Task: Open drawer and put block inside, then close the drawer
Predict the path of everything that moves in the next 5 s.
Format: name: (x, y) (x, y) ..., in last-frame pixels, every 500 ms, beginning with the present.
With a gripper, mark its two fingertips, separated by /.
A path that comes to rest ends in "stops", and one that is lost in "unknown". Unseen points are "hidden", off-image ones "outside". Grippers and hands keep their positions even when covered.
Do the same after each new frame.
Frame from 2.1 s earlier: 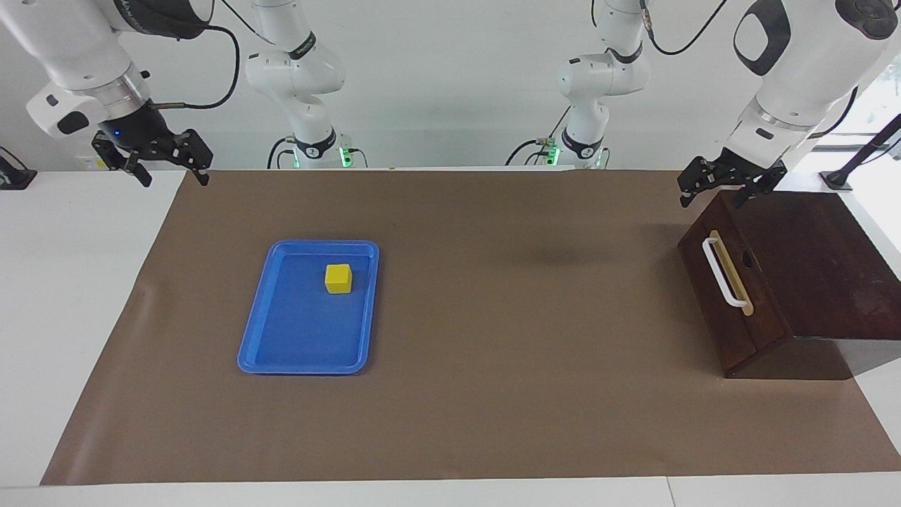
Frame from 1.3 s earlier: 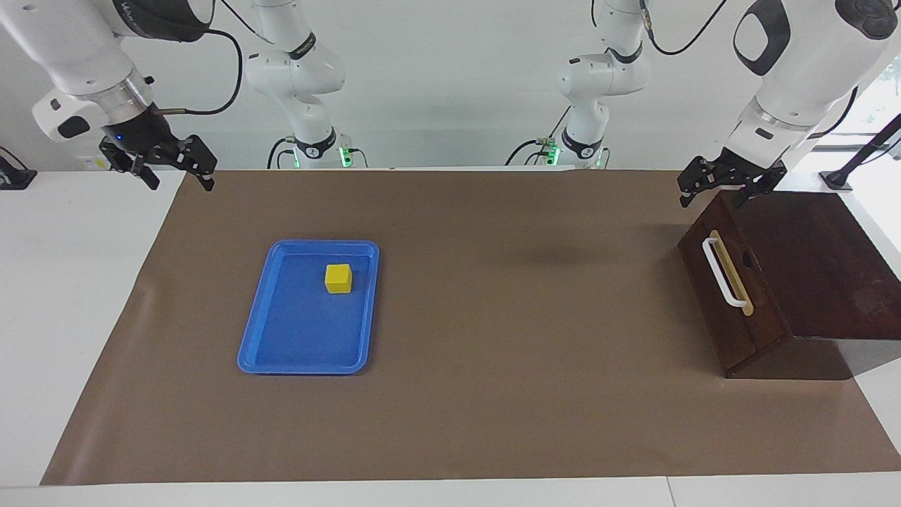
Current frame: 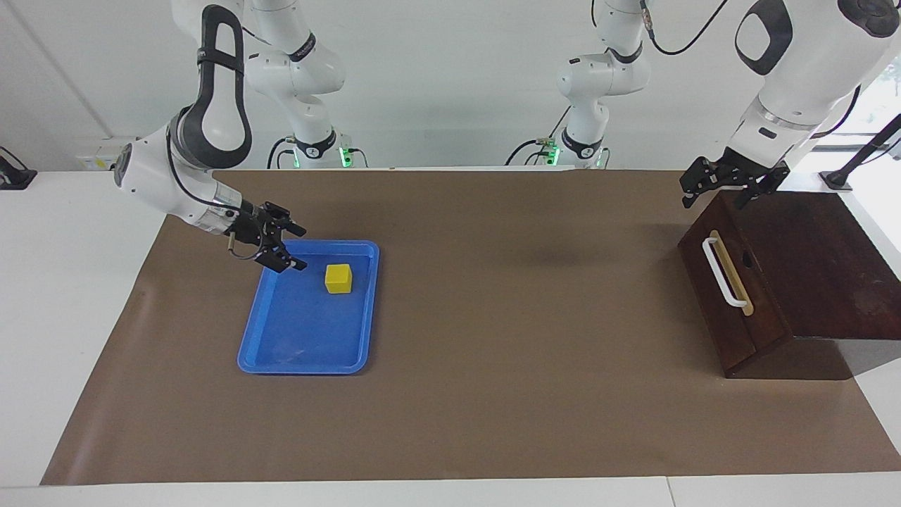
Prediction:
yellow block: (338, 279) (338, 279) (338, 279) (338, 279) (338, 279) (338, 279) (338, 286) (387, 270) (449, 242) (475, 232) (480, 230)
robot's left gripper: (689, 204)/(737, 204) (689, 204)/(737, 204) (692, 206)/(740, 206) (692, 206)/(740, 206) (692, 206)/(740, 206) (692, 206)/(740, 206) (693, 206)/(741, 206) (693, 206)/(741, 207) (694, 210)/(743, 210) (691, 212)/(742, 217) (673, 208)/(724, 220)
robot's right gripper: (305, 236)/(306, 266) (318, 246)/(319, 277) (324, 260)/(324, 291) (329, 262)/(331, 293) (333, 265)/(335, 294) (337, 272)/(338, 289) (337, 277)/(337, 296) (388, 258)/(387, 281) (453, 226)/(457, 248) (471, 221)/(475, 242) (480, 219)/(483, 241)

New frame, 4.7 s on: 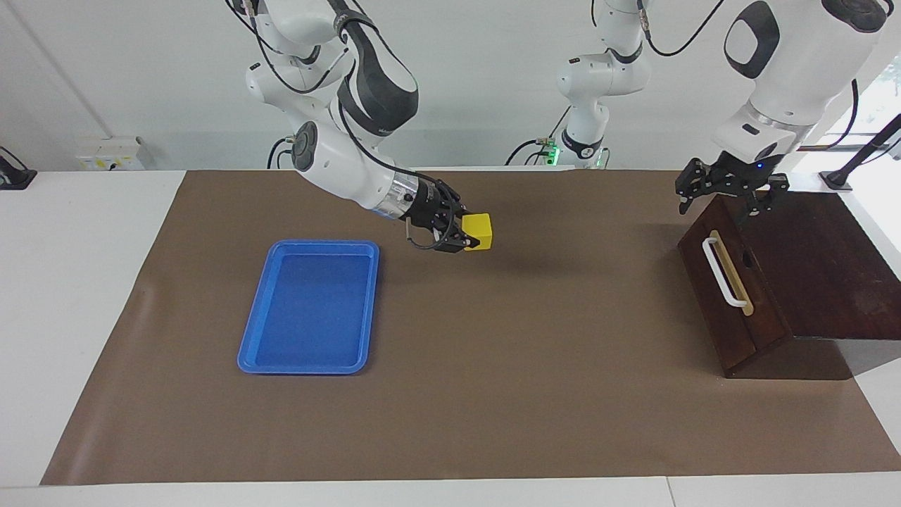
yellow block: (477, 231) (483, 229) (486, 228) (485, 228) (482, 229) (438, 252) (406, 265) (393, 268) (385, 269) (393, 265) (396, 263)
robot's left gripper: (686, 210)/(738, 219) (673, 211)/(723, 220) (675, 217)/(721, 218) (644, 230)/(690, 233) (650, 267)/(699, 269) (657, 271)/(706, 274) (676, 281)/(724, 281) stops
robot's right gripper: (473, 221)/(477, 243) (481, 218)/(484, 240) (482, 217)/(485, 239) (482, 217)/(485, 239) (479, 218)/(482, 240) (437, 241)/(435, 266) (408, 253)/(403, 278) (385, 256)/(380, 281) (385, 256)/(380, 281) (391, 253)/(388, 277) (397, 251)/(395, 275)

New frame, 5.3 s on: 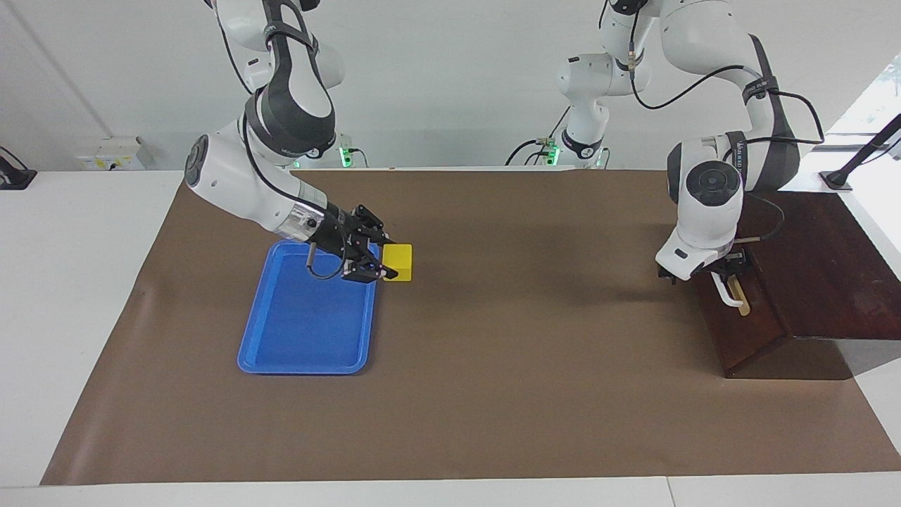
yellow block: (397, 262) (397, 262) (397, 262) (397, 262) (397, 262) (397, 262) (397, 262) (397, 262) (412, 257) (430, 252) (448, 249)
wooden drawer with white handle: (774, 276) (765, 276) (749, 275) (733, 275) (721, 274) stops
robot's left gripper: (677, 281)/(723, 278) (666, 283)/(712, 280) (647, 284)/(692, 281) (627, 282)/(672, 279) (615, 282)/(659, 278) (608, 281)/(652, 277) (609, 276)/(652, 272) (604, 267)/(648, 265) (598, 254)/(645, 252) (595, 247)/(641, 242) (575, 252)/(605, 231)
robot's right gripper: (397, 251)/(396, 274) (397, 251)/(396, 274) (397, 251)/(396, 274) (397, 250)/(396, 274) (397, 250)/(396, 274) (397, 250)/(396, 274) (397, 250)/(396, 274) (397, 250)/(396, 274) (405, 247)/(404, 271) (433, 240)/(433, 263) (442, 238)/(441, 261)

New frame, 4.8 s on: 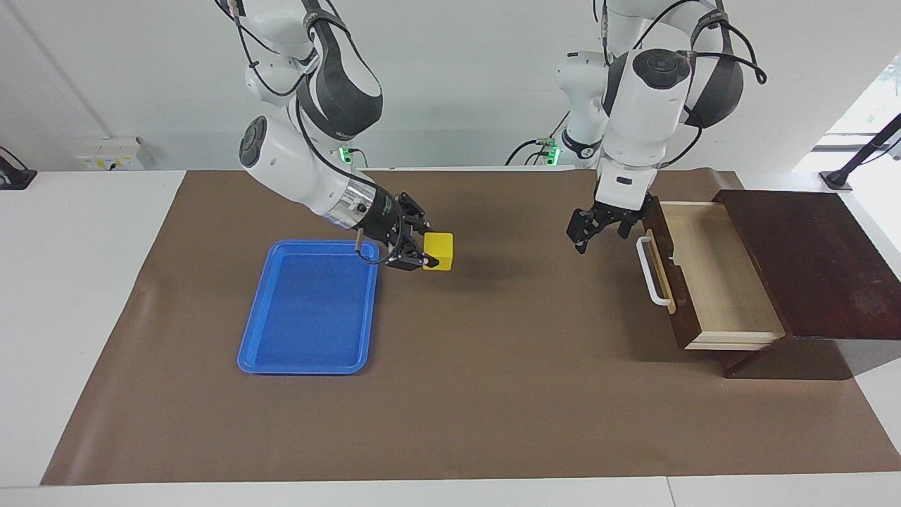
yellow block: (438, 251) (459, 246) (480, 240) (495, 234) (503, 230) stops
robot's left gripper: (584, 250)/(622, 236) (575, 254)/(597, 228) (580, 253)/(579, 220) (542, 255)/(534, 221) (526, 250)/(517, 215) (524, 248)/(515, 212) (523, 251)/(514, 214) (521, 251)/(513, 215) (517, 249)/(510, 214) (516, 246)/(513, 224) (516, 246)/(513, 224)
robot's right gripper: (437, 239)/(436, 263) (458, 234)/(458, 257) (484, 227)/(484, 250) (494, 223)/(494, 245) (501, 219)/(501, 241) stops

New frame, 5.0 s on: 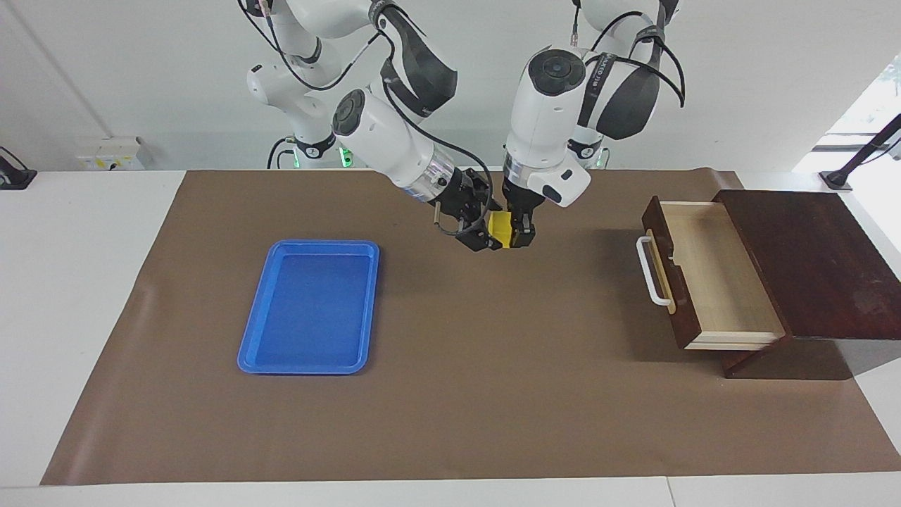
yellow block: (503, 230) (534, 233) (647, 238) (720, 249) (700, 263) (696, 268) (697, 269) stops
robot's left gripper: (516, 246)/(513, 224) (545, 250)/(542, 227) (663, 254)/(657, 231) (736, 265)/(728, 242) (715, 277)/(709, 256) (707, 283)/(700, 262) (718, 282)/(705, 248) (740, 245)/(724, 210) (655, 252)/(647, 217) (645, 274)/(640, 238) (668, 273)/(663, 237)
robot's right gripper: (499, 212)/(499, 245) (493, 212)/(491, 251) (404, 232)/(405, 272) (321, 225)/(344, 251) (231, 212)/(272, 218) (185, 182)/(238, 177) (186, 175)/(238, 173) (187, 190)/(238, 188) stops

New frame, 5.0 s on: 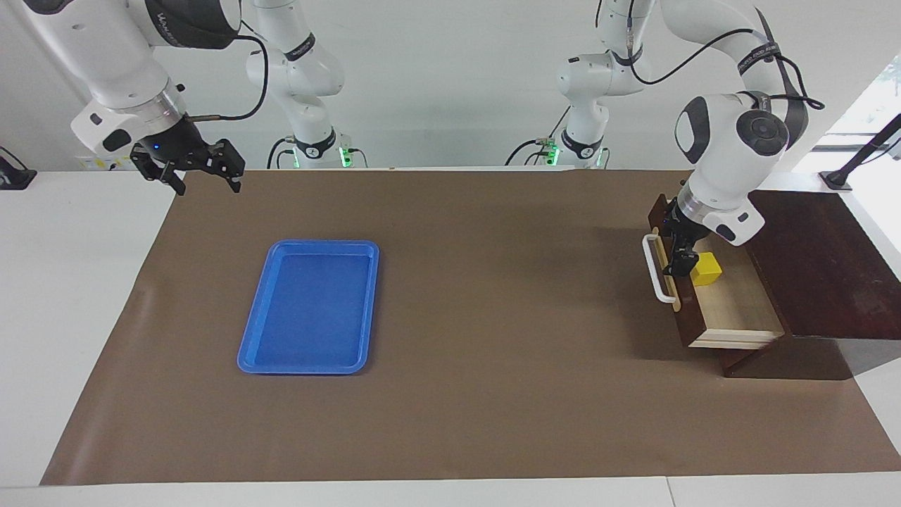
wooden drawer with white handle: (719, 272) (763, 273) (777, 275) stops
robot's left gripper: (669, 272)/(665, 237) (725, 268)/(718, 233) (737, 264)/(729, 230) (701, 231)/(702, 198) (660, 212)/(686, 191) (662, 205)/(704, 197) (641, 200)/(687, 195) (634, 197)/(680, 193) (646, 179)/(692, 174) (650, 183)/(697, 178) (648, 195)/(696, 192)

